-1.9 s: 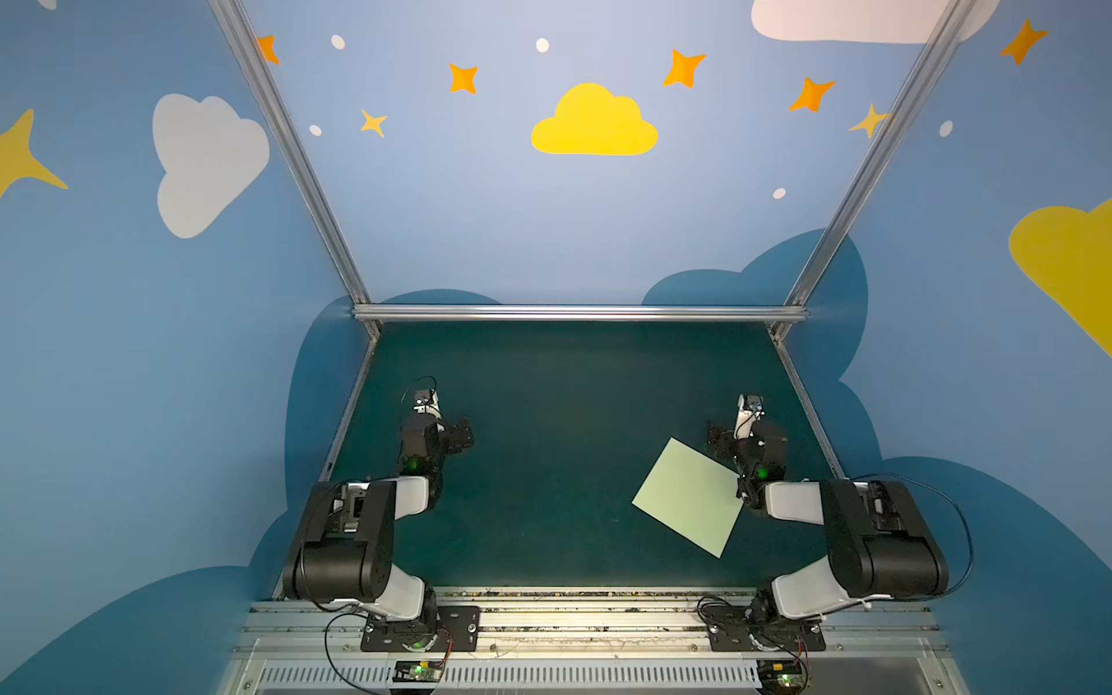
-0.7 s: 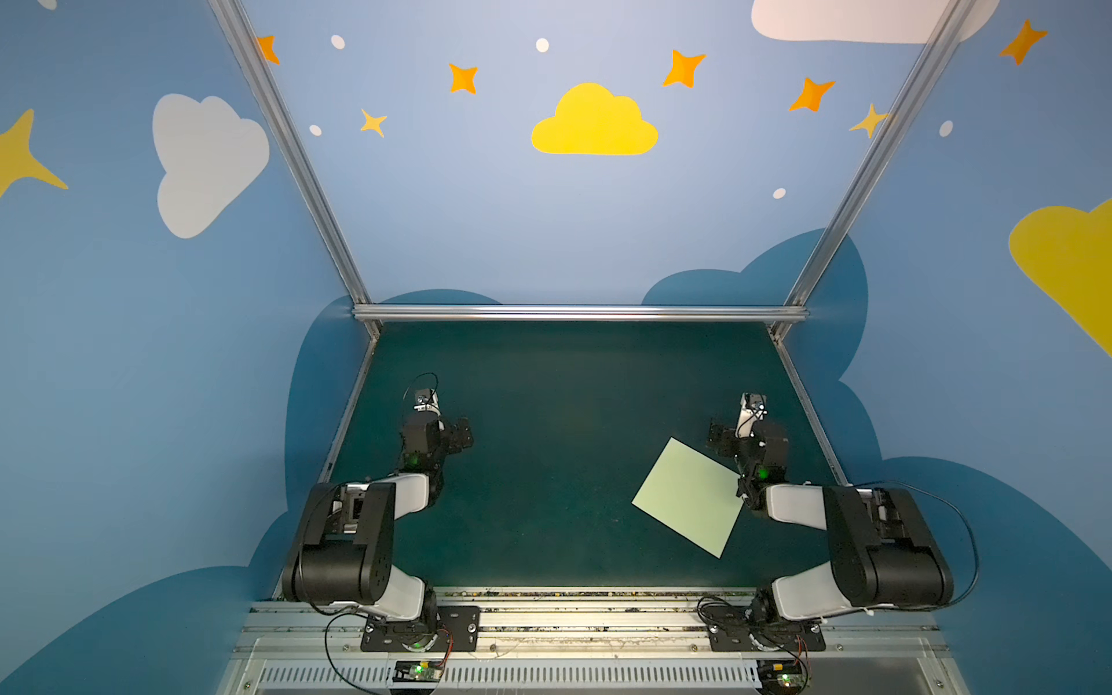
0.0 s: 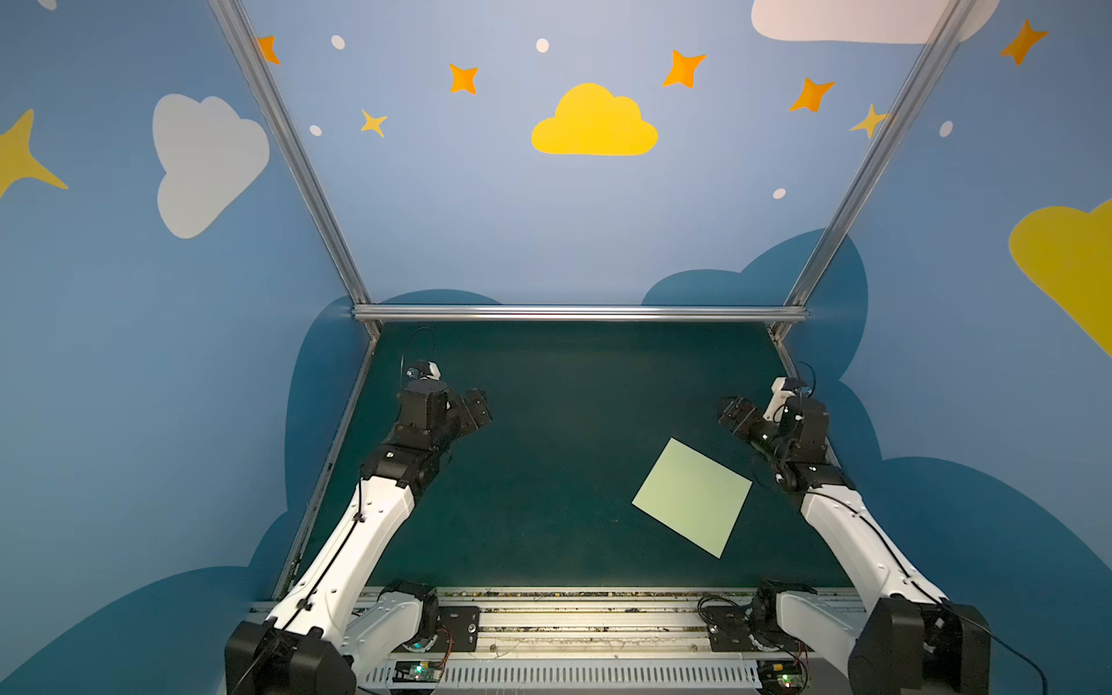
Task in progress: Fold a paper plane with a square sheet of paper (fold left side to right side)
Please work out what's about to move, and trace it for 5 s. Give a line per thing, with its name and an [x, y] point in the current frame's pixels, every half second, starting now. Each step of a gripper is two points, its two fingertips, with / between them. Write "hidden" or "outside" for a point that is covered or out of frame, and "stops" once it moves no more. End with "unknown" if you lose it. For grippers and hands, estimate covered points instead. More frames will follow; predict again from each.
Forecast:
light green square paper: [693, 495] [693, 495] [693, 495] [638, 475] [605, 462] stops
left gripper: [490, 414]/[488, 420] [507, 462]/[506, 467] [511, 460]/[509, 466] [515, 458]/[513, 463] [532, 452]/[530, 457] [572, 438]/[571, 443] [596, 433]/[594, 438] stops
right gripper: [718, 415]/[718, 420] [712, 473]/[714, 478] [709, 481]/[711, 487] [643, 473]/[644, 478] [616, 457]/[618, 463] [654, 442]/[659, 452] [646, 448]/[658, 463] [638, 453]/[653, 468] stops

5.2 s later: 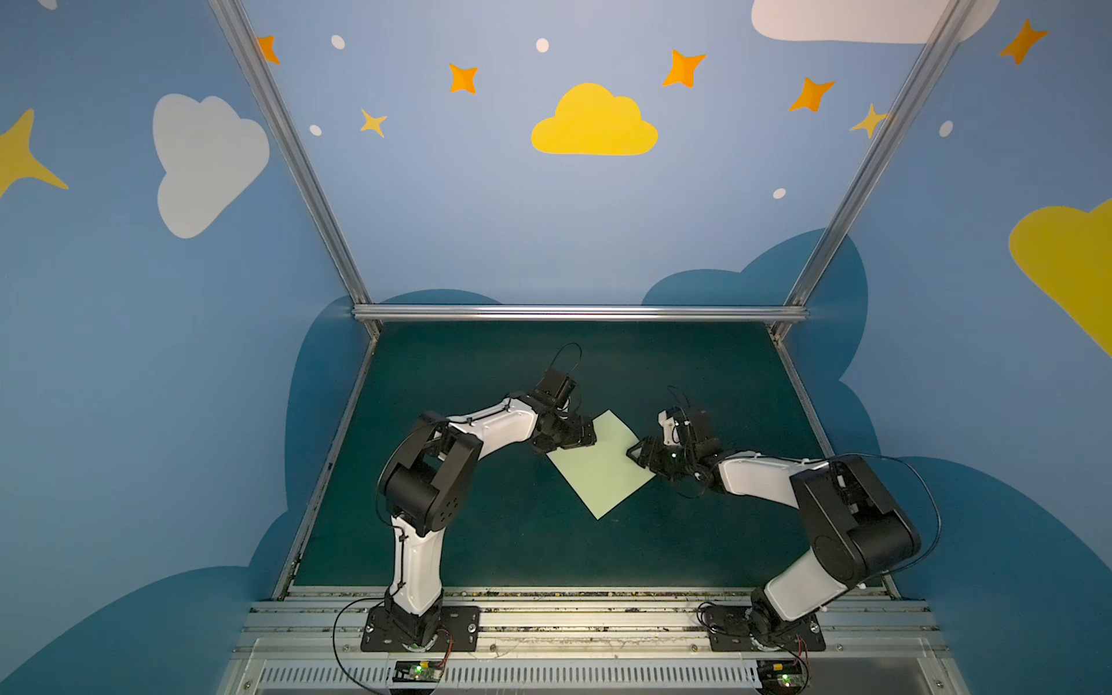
light green square paper: [605, 462] [605, 462] [605, 462] [605, 462] [605, 462] [605, 462] [605, 462] [606, 460] [623, 442] [650, 412] [632, 415]
left gripper: [594, 438]/[592, 443] [594, 438]/[592, 443] [594, 440]/[592, 445] [594, 440]/[592, 445] [594, 440]/[592, 445] [594, 440]/[592, 445] [594, 441]/[592, 446] [594, 442]/[592, 447] [590, 433]/[588, 439] [582, 415]/[580, 422] [573, 401]/[575, 410]
right gripper: [625, 452]/[645, 469] [631, 460]/[646, 476] [650, 462]/[659, 474] [646, 458]/[658, 474] [650, 460]/[660, 475] [648, 455]/[659, 471] [647, 458]/[656, 469] [652, 454]/[655, 459] [652, 425]/[654, 428] [646, 384]/[648, 387] [639, 379]/[639, 382]

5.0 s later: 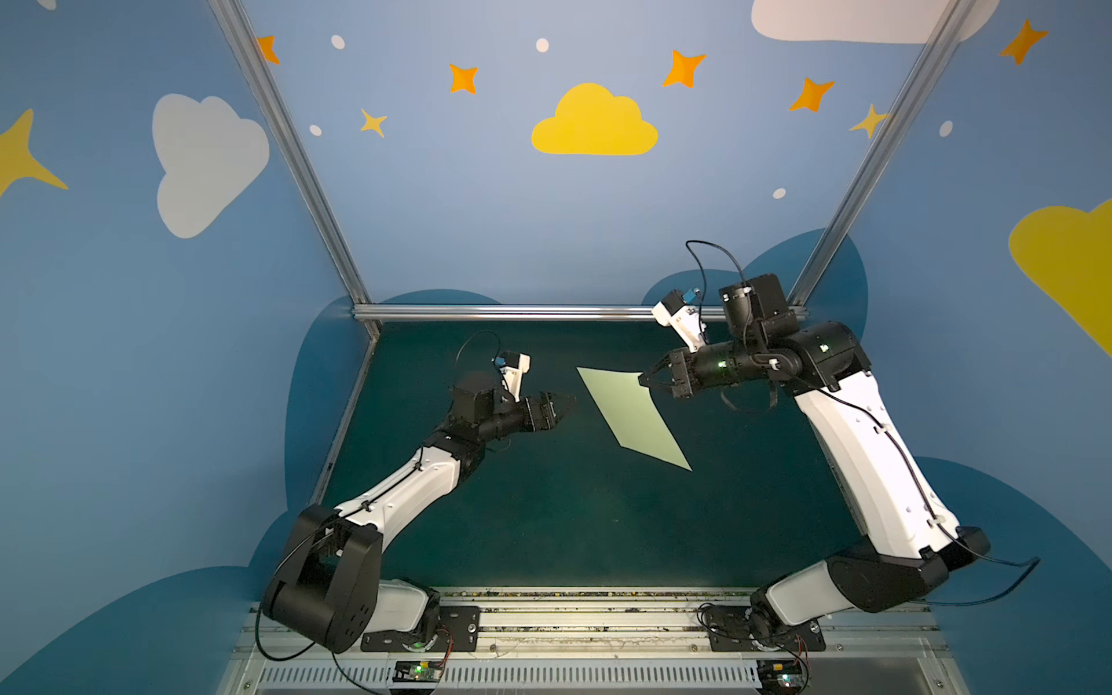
light green square paper: [632, 415] [638, 414] [629, 401] [641, 398] [598, 431] [582, 464] [570, 475] [571, 476] [584, 478] stops
left gripper: [573, 401]/[575, 410] [579, 381]/[582, 387] [601, 396]/[601, 401] [601, 393]/[601, 396] [575, 417]/[575, 420] [552, 447]/[551, 450] [539, 457]/[537, 460] [546, 455]/[544, 459] [578, 456]/[576, 460] [592, 461]/[590, 465] [598, 464]/[587, 469]
right gripper: [639, 379]/[639, 382] [639, 358]/[639, 361] [639, 344]/[639, 348] [660, 341]/[665, 348] [679, 400]/[685, 412] [640, 439]/[644, 447] [606, 457]/[608, 461] [599, 459]/[601, 462] stops

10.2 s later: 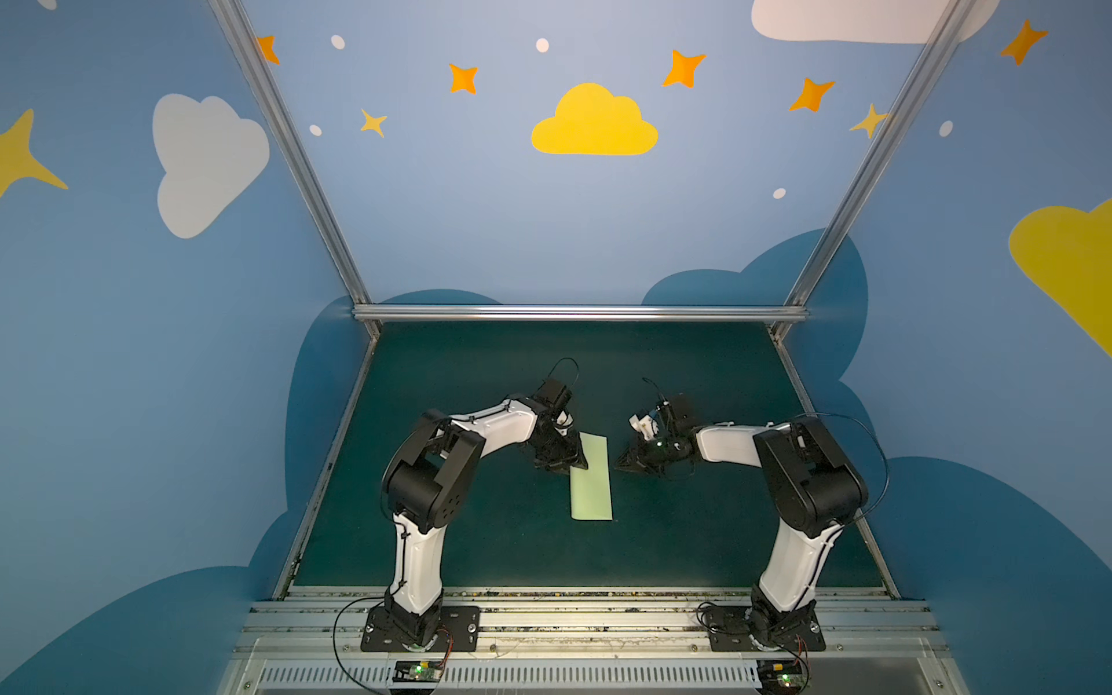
left gripper: [587, 466]/[586, 469] [587, 466]/[586, 469] [587, 462]/[586, 466] [581, 461]/[579, 464] [582, 467]/[580, 471] [573, 474]/[572, 478] [579, 461]/[577, 465] [581, 449]/[580, 452] [580, 438]/[578, 441] [579, 439]/[577, 443] [579, 460]/[578, 464]

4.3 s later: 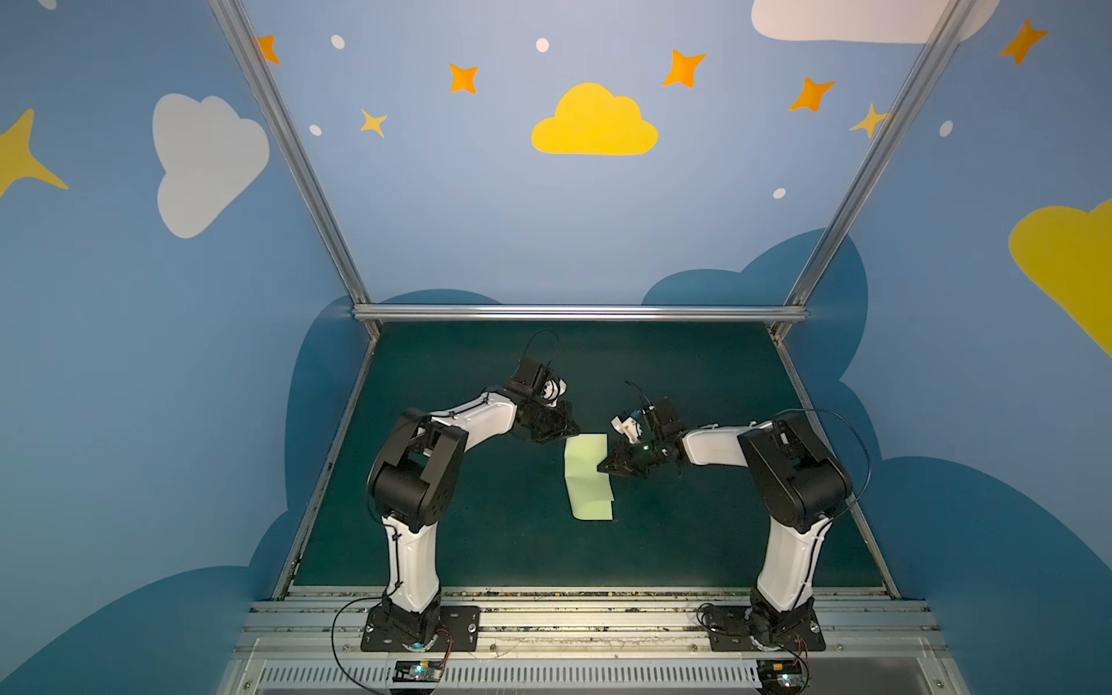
left gripper: [579, 431]/[577, 434] [579, 452]/[577, 455] [580, 473]/[578, 476] [580, 493]/[579, 497] [578, 477]/[576, 480] [576, 460]/[574, 464] stops

